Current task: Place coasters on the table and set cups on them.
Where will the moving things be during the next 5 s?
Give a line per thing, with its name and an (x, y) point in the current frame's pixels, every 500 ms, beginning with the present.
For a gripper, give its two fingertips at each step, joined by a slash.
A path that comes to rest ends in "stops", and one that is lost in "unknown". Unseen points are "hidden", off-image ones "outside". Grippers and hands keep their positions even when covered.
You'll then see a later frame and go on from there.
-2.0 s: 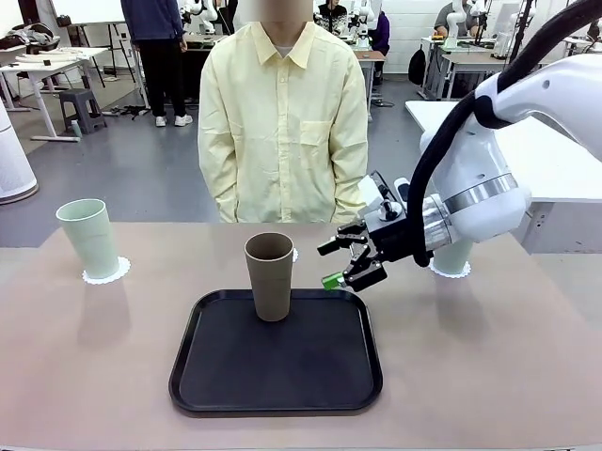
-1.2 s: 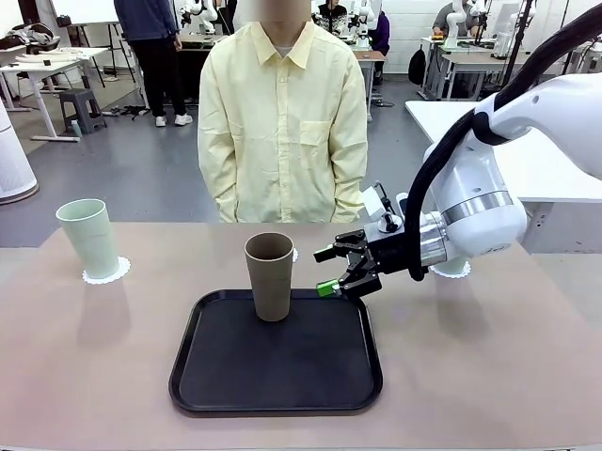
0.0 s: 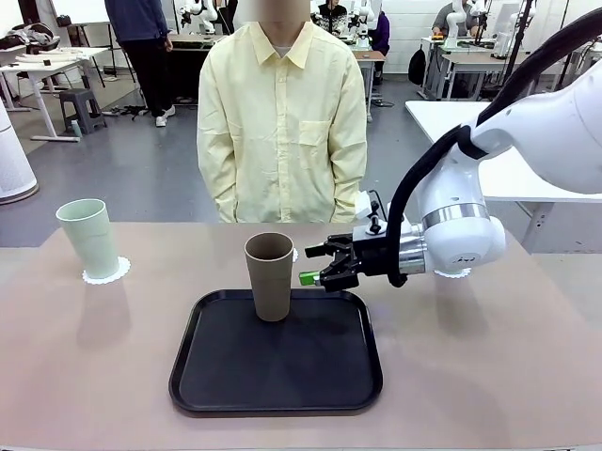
brown cup: (270, 275) (270, 275) (270, 275) (269, 275) (268, 275) (267, 275) (267, 275) (267, 270) (268, 237) (266, 211) (277, 189)
robot's right gripper: (305, 256)/(300, 280) (303, 265)/(299, 290) (294, 275)/(291, 301) (282, 276)/(280, 304) (278, 278)/(277, 306) (270, 280)/(268, 308) (260, 286)/(259, 300) (262, 280)/(260, 304) (264, 245)/(259, 265) (263, 224)/(255, 242) (276, 203)/(268, 222)

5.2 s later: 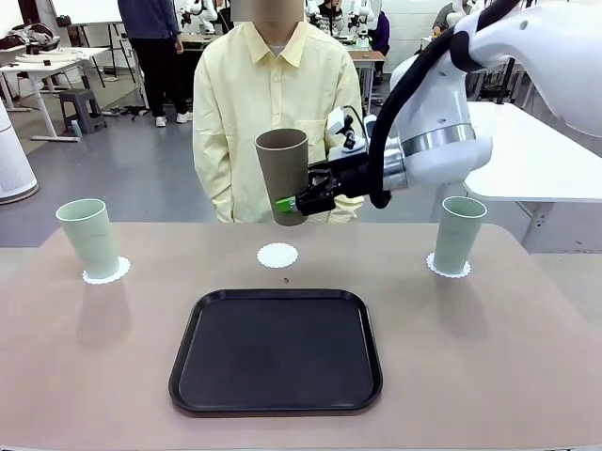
brown cup: (284, 175) (268, 179) (273, 167) (284, 172) (286, 177) (286, 185) (287, 203) (282, 216) (277, 220) (274, 222) (273, 224)
robot's right gripper: (283, 187)/(277, 206) (267, 190)/(268, 205) (270, 181)/(271, 194) (272, 186)/(282, 201) (287, 185)/(298, 199) (276, 196)/(281, 210) (278, 213)/(286, 227) (274, 226)/(281, 239) (268, 229)/(276, 243) stops

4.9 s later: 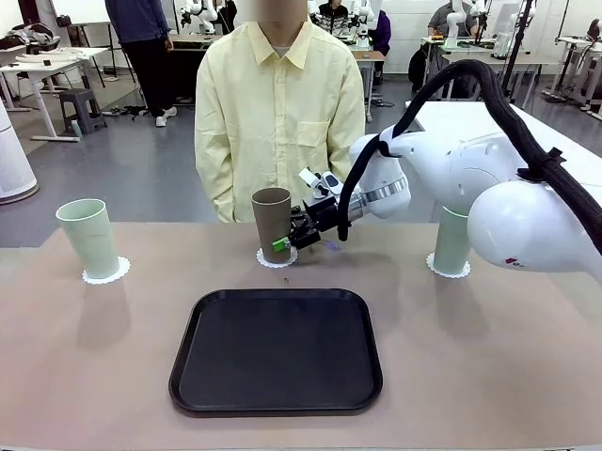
robot's right gripper: (266, 231)/(274, 246) (268, 234)/(277, 250) (271, 237)/(280, 253) (280, 234)/(287, 250) (294, 227)/(299, 243) (336, 209)/(330, 226) (377, 198)/(355, 212) (386, 177)/(360, 192) stops

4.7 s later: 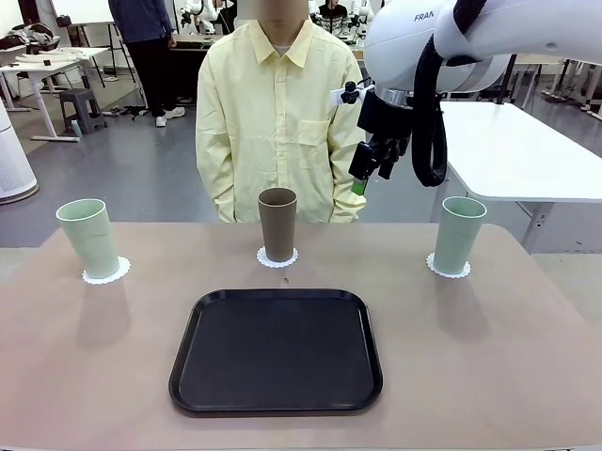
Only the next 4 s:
robot's right gripper: (383, 177)/(357, 192) (409, 187)/(378, 192) (493, 223)/(456, 216) (511, 231)/(474, 220) (508, 228)/(488, 210) (552, 228)/(560, 194) (567, 240)/(577, 200) (575, 243)/(587, 201) (576, 243)/(587, 201)

